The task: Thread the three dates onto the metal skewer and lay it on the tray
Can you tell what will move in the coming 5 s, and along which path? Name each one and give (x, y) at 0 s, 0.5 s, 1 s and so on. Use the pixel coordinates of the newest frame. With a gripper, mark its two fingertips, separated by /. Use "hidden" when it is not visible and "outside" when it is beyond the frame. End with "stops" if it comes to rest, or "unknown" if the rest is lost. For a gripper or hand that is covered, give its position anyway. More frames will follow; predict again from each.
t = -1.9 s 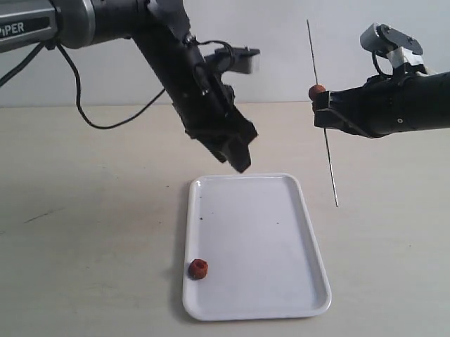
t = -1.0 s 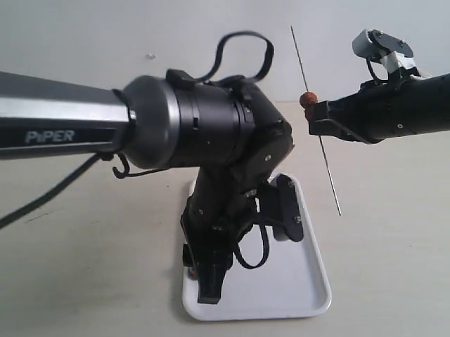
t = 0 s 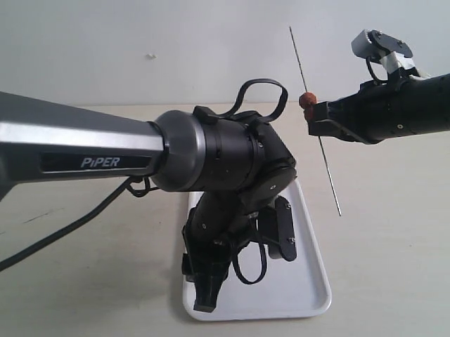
metal skewer: (315, 121) (315, 121) (315, 121) (315, 121) (315, 121) (315, 121) (315, 121) (316, 122) (321, 132) (328, 144) (330, 155)
red date: (308, 100) (308, 100) (308, 100) (308, 100) (308, 100) (308, 100) (308, 100) (307, 103) (311, 118) (316, 136) (317, 153)
dark red date: (313, 114) (313, 114) (313, 114) (313, 114) (313, 114) (313, 114) (313, 114) (312, 116) (319, 128) (327, 141) (331, 155)
robot's left gripper: (198, 251)/(194, 283) (210, 251)/(207, 282) (212, 250)/(210, 282) (205, 257)/(204, 289) (199, 262)/(199, 294) (198, 264)/(198, 293) (198, 263)/(198, 285) (214, 239)/(218, 259) (244, 158)/(252, 161) (199, 115)/(206, 110) (217, 143)/(226, 140)
robot's right gripper: (309, 127)/(310, 127) (309, 127)/(310, 127) (309, 127)/(310, 127) (309, 128)/(310, 128) (309, 128)/(310, 128) (309, 128)/(310, 128) (309, 128)/(310, 128) (309, 128)/(310, 128) (312, 145)/(313, 145) (331, 187)/(331, 186) (340, 161)/(340, 159)

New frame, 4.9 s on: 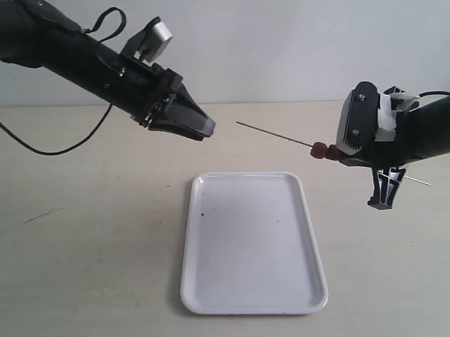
metal skewer: (333, 153) (318, 164) (307, 172) (309, 171) (309, 171) (307, 174) (306, 176) (298, 172) (296, 171) (297, 164) (293, 135)
red date: hidden hidden hidden hidden (207, 139) (206, 140) (202, 139) (223, 138) hidden hidden (247, 88)
red date: (319, 150) (306, 162) (296, 171) (297, 169) (298, 168) (296, 172) (292, 176) (284, 168) (281, 165) (281, 157) (282, 128)
dark red date: (333, 152) (320, 165) (310, 173) (311, 172) (312, 171) (310, 175) (307, 178) (298, 172) (295, 170) (294, 163) (294, 137)
robot's left gripper: (202, 136)/(211, 132) (192, 141)/(200, 139) (185, 136)/(193, 135) (191, 146)/(199, 145) (206, 150)/(214, 149) (205, 150)/(213, 151) (200, 148)/(207, 150) (223, 154)/(230, 157) (237, 150)/(253, 155) (244, 140)/(258, 144) (229, 125)/(242, 128)
robot's right gripper: (344, 160)/(345, 158) (327, 172)/(327, 170) (320, 180)/(320, 179) (321, 178)/(321, 177) (322, 178)/(322, 177) (318, 183)/(318, 181) (315, 186)/(315, 185) (307, 179)/(307, 178) (303, 179)/(303, 178) (302, 172)/(302, 171) (302, 150)/(302, 149)

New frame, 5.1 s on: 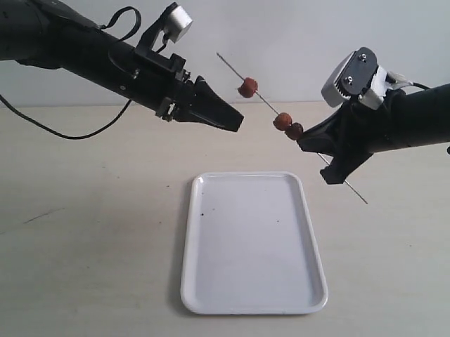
metal skewer: (292, 128) (284, 95) (290, 82) (309, 106) (285, 183) (267, 224) (256, 248) (249, 250) stops
red date: (247, 88) (258, 35) (271, 11) (298, 36) (276, 122) (259, 173) (250, 201) (253, 201) stops
red date: (283, 121) (276, 79) (280, 53) (301, 74) (278, 151) (261, 196) (252, 219) hidden (250, 220) stops
dark red date: (294, 131) (284, 95) (286, 71) (306, 94) (283, 170) hidden hidden hidden (250, 232) stops
robot's left gripper: (229, 125)/(242, 128) (229, 135)/(232, 135) (216, 135)/(216, 136) (160, 115)/(161, 115) (139, 80)/(140, 80) (141, 68)/(142, 69) (142, 70)/(142, 70) (142, 71)/(142, 71) (17, 40)/(17, 40) outside outside
robot's right gripper: (299, 143)/(300, 142) (279, 110)/(280, 110) (282, 72)/(283, 72) (307, 79)/(308, 79) (273, 188)/(275, 188) (257, 245)/(258, 245) (247, 245)/(248, 246) (246, 240)/(261, 242) (233, 210)/(255, 212) (309, 104)/(326, 103) outside

